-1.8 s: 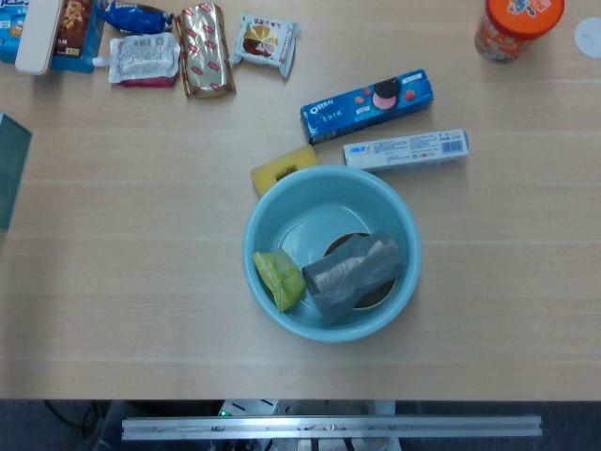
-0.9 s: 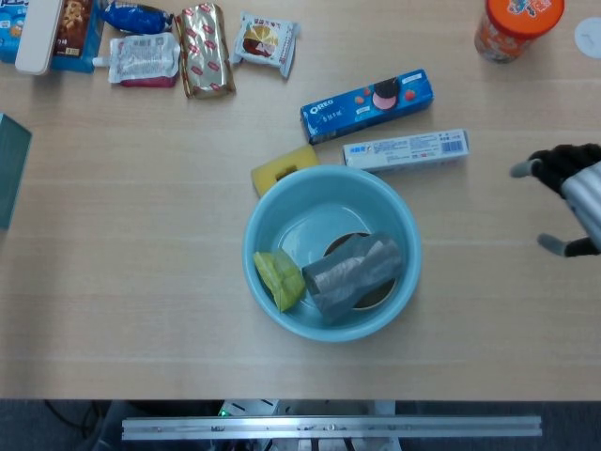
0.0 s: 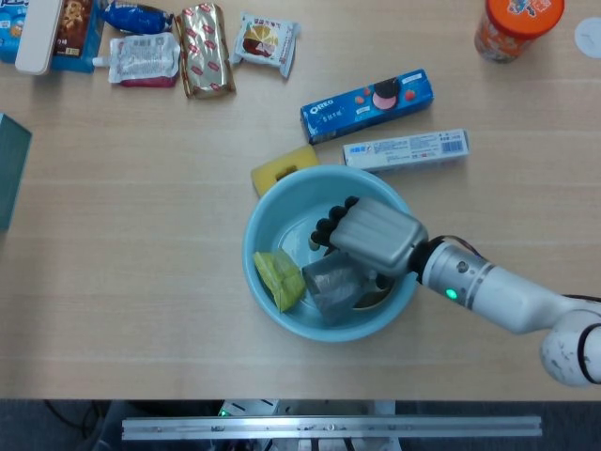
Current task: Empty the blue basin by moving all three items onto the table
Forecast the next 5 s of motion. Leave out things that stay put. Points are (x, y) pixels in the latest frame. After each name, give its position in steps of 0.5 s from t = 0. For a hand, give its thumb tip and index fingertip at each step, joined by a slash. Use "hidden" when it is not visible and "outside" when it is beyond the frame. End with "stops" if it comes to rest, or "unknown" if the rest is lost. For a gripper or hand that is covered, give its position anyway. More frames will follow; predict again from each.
gray trash bag roll: (352, 274) (346, 272) (340, 253) (371, 165) (398, 93) (412, 113) (441, 127) (463, 121) (468, 126) (467, 134) (467, 133)
white toothpaste box: (406, 151) (406, 151) (406, 151) (406, 151) (406, 151) (406, 159) (410, 168) (411, 173) stops
five-fingered robot hand: (365, 286)/(315, 247) (352, 292)/(314, 257) (349, 273)/(312, 240) (379, 191)/(348, 149) (403, 125)/(378, 75) (413, 139)/(385, 95) (439, 143)/(409, 83) (417, 158)/(387, 112) (368, 213)/(336, 186) (339, 248)/(307, 227) (328, 252)/(298, 236)

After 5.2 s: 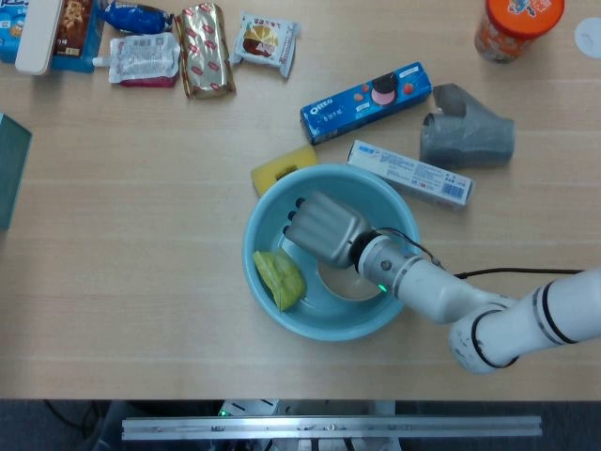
beige bowl: (355, 262) (354, 262) (355, 262) (358, 264) (361, 266) (349, 250) (358, 206) (406, 141) (406, 138) (394, 132) (393, 136)
white toothpaste box: (410, 174) (410, 174) (410, 174) (410, 174) (410, 174) (410, 174) (410, 174) (410, 174) (413, 180) (414, 191) (414, 200)
five-fingered robot hand: (326, 253)/(297, 239) (325, 251)/(300, 240) (324, 251)/(304, 242) (326, 252)/(310, 244) (330, 251)/(315, 244) (331, 234)/(315, 222) (350, 189)/(326, 173) (404, 125)/(381, 105) (405, 119)/(384, 95) (397, 113)/(366, 44) (359, 172)/(300, 108)

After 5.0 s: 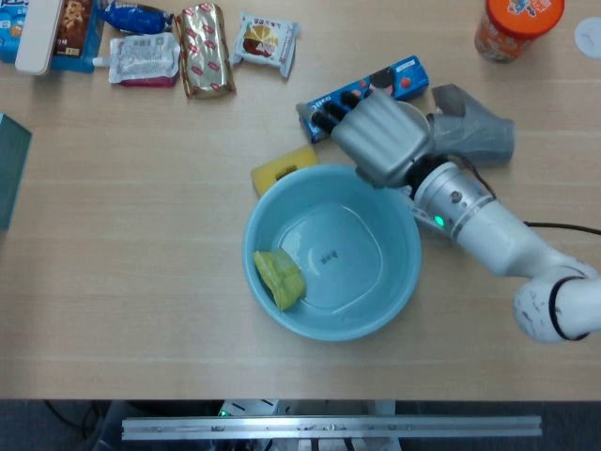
green snack bag: (280, 278) (280, 278) (280, 278) (285, 278) (302, 273) (298, 272) (297, 266) (318, 192) (366, 142) (408, 126) (447, 166)
five-fingered robot hand: (359, 172)/(300, 108) (324, 260)/(257, 218) (295, 289)/(234, 249) (296, 291)/(257, 271) (308, 281)/(282, 265) (303, 279)/(279, 262) (303, 272)/(282, 255) (326, 199)/(309, 179) (375, 148)/(358, 127) (414, 132)/(396, 79) (451, 126)/(421, 45)

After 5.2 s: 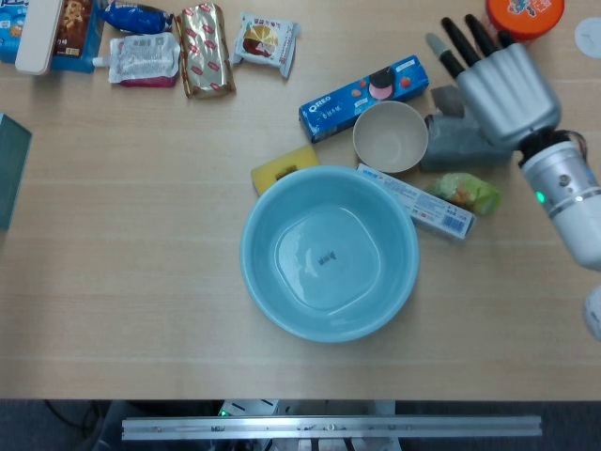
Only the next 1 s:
green snack bag: (465, 193) (463, 205) (463, 206)

